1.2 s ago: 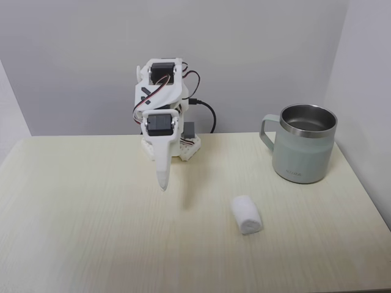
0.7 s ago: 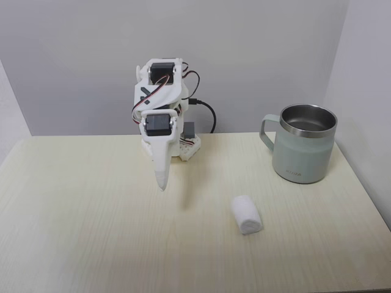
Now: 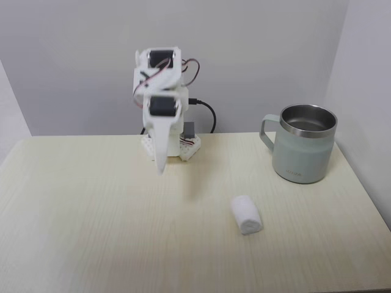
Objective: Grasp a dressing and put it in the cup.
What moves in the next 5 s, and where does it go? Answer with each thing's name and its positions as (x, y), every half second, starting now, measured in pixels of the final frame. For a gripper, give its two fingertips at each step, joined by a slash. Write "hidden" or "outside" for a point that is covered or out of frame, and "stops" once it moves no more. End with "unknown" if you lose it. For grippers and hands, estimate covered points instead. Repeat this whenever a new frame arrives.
white gauze roll: (246, 214) (246, 214) (246, 214) (246, 214) (246, 214) (256, 179) (267, 135) (283, 106) (306, 100) (320, 96) hidden
white robot gripper: (161, 173)/(161, 175) (180, 162)/(197, 159) (213, 167)/(257, 157) (222, 203)/(270, 199) (231, 220)/(269, 218) (245, 189)/(274, 187) (261, 147)/(281, 144) (280, 119)/(294, 116) (302, 112)/(316, 108) (315, 105)/(336, 95) (314, 98)/(345, 80)

